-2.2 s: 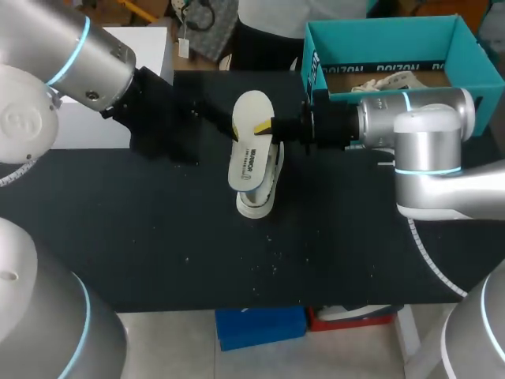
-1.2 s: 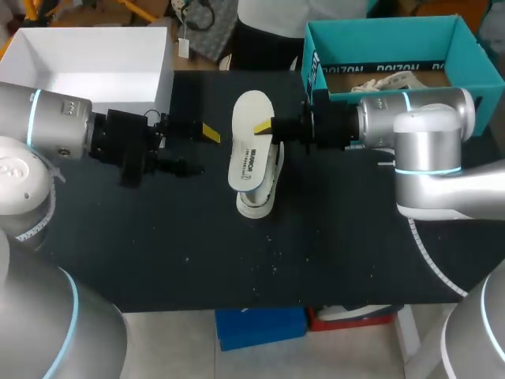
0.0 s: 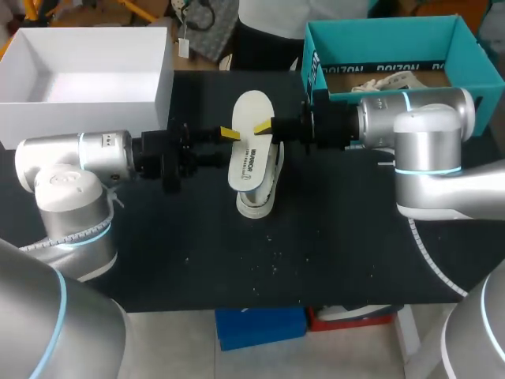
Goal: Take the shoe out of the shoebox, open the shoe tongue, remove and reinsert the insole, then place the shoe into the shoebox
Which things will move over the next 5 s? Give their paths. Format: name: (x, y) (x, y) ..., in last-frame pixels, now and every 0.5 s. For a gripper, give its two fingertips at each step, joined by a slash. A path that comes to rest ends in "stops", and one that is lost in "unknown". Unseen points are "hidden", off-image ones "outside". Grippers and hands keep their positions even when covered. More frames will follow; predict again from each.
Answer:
white insole with blue underside: (250, 141) (246, 154) (242, 168) (238, 181) (231, 194) (224, 206) (222, 215) (227, 215) (241, 201) (250, 191) (255, 186)
robot's left gripper: (238, 138)/(239, 155) (250, 138)/(250, 147) (253, 143)/(253, 144) (241, 176)/(241, 178) (233, 186)/(232, 188) (228, 201)/(227, 204) (227, 213)/(226, 215) (230, 217)/(228, 219) (244, 201)/(242, 203) (253, 187)/(251, 189) (262, 177)/(259, 179)
robot's right gripper: (253, 132)/(253, 133) (253, 132)/(253, 133) (255, 123)/(257, 133) (278, 134)/(292, 157) (297, 142)/(316, 164) (309, 155)/(331, 176) (335, 172)/(361, 195) (344, 172)/(370, 195) stops

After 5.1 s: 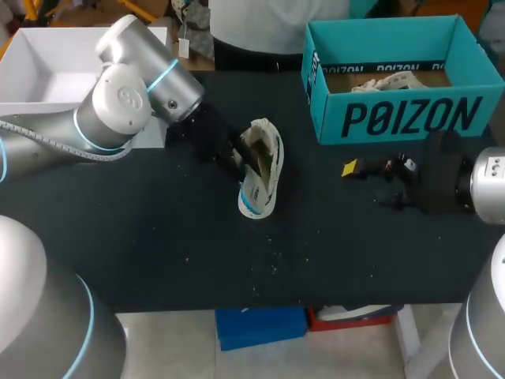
white insole with blue underside: (256, 185) (253, 188) (254, 185) (255, 176) (257, 169) stops
robot's left gripper: (262, 176)/(256, 181) (257, 188)/(244, 198) (249, 202)/(247, 204) (250, 190)/(248, 192) (254, 179)/(253, 181) (256, 174)/(254, 175) (252, 180)/(251, 181) (256, 189)/(254, 190) (271, 166)/(250, 178) (255, 176)/(251, 177) (250, 190)/(250, 190)

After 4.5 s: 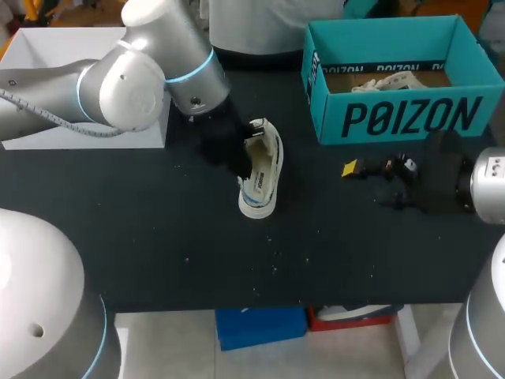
robot's left gripper: (255, 176)/(251, 177) (250, 190)/(250, 190) (253, 199)/(253, 199) (252, 199)/(252, 199) (247, 182)/(247, 182) (245, 188)/(245, 188) (248, 197)/(248, 197) (255, 192)/(255, 192) (257, 150)/(257, 150) (249, 108)/(249, 108) (258, 133)/(258, 133)

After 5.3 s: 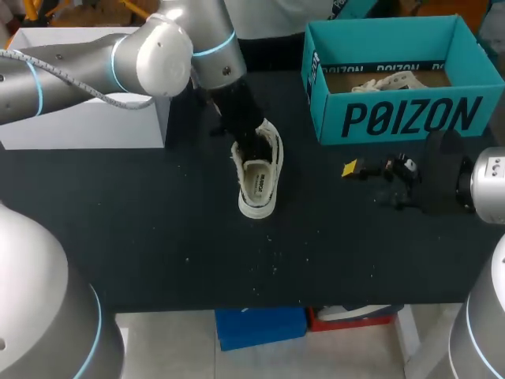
robot's left gripper: (256, 155)/(256, 155) (259, 156)/(259, 156) (237, 132)/(229, 141) (182, 118)/(168, 149) (164, 125)/(154, 159) stops
robot's right gripper: (346, 173)/(371, 196) (346, 173)/(372, 196) (346, 173)/(372, 196) (346, 173)/(372, 196) (346, 173)/(372, 196) (346, 173)/(372, 196) (343, 180)/(370, 201) (323, 162)/(357, 177) (301, 151)/(339, 158) (277, 146)/(314, 146) (257, 152)/(294, 149)

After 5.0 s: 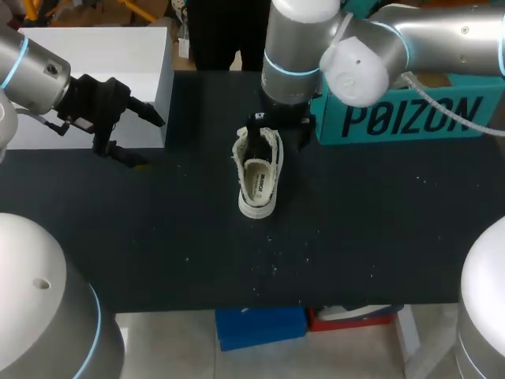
white insole with blue underside: (258, 169) (258, 169) (259, 169) (260, 169) (261, 170) (270, 153) (305, 119) (341, 93) (352, 90) (397, 44) (410, 17)
black and white canvas sneaker: (258, 168) (258, 168) (259, 168) (260, 168) (260, 167) (268, 149) (302, 115) (333, 88) (342, 83) (388, 40) (405, 16)
robot's right gripper: (257, 152)/(294, 149) (263, 163)/(288, 160) (271, 161)/(288, 158) (272, 165)/(288, 162) (278, 167)/(280, 167) (279, 153)/(279, 153) (314, 107)/(314, 107) (343, 74)/(343, 73) (348, 72)/(348, 72) (391, 28)/(391, 27) (407, 1)/(407, 1)

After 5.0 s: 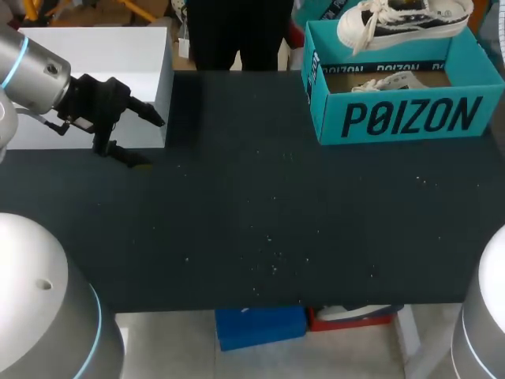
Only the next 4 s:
black and white canvas sneaker: (405, 16) (399, 27) (393, 42) (389, 55) (385, 65) (384, 71) stops
robot's left gripper: (162, 125)/(154, 161) (162, 125)/(154, 161) (162, 125)/(154, 161) (162, 125)/(154, 161) (162, 125)/(154, 161) (162, 125)/(154, 161) (162, 125)/(154, 161) (162, 125)/(154, 161) (130, 111)/(134, 142)
robot's right gripper: (407, 1)/(407, 1) (400, 13)/(400, 13) (395, 31)/(395, 31) (390, 44)/(390, 43) (387, 52)/(387, 52) (390, 55)/(388, 47) (397, 44)/(395, 38) (395, 30)/(396, 16) (373, 29)/(378, 20)

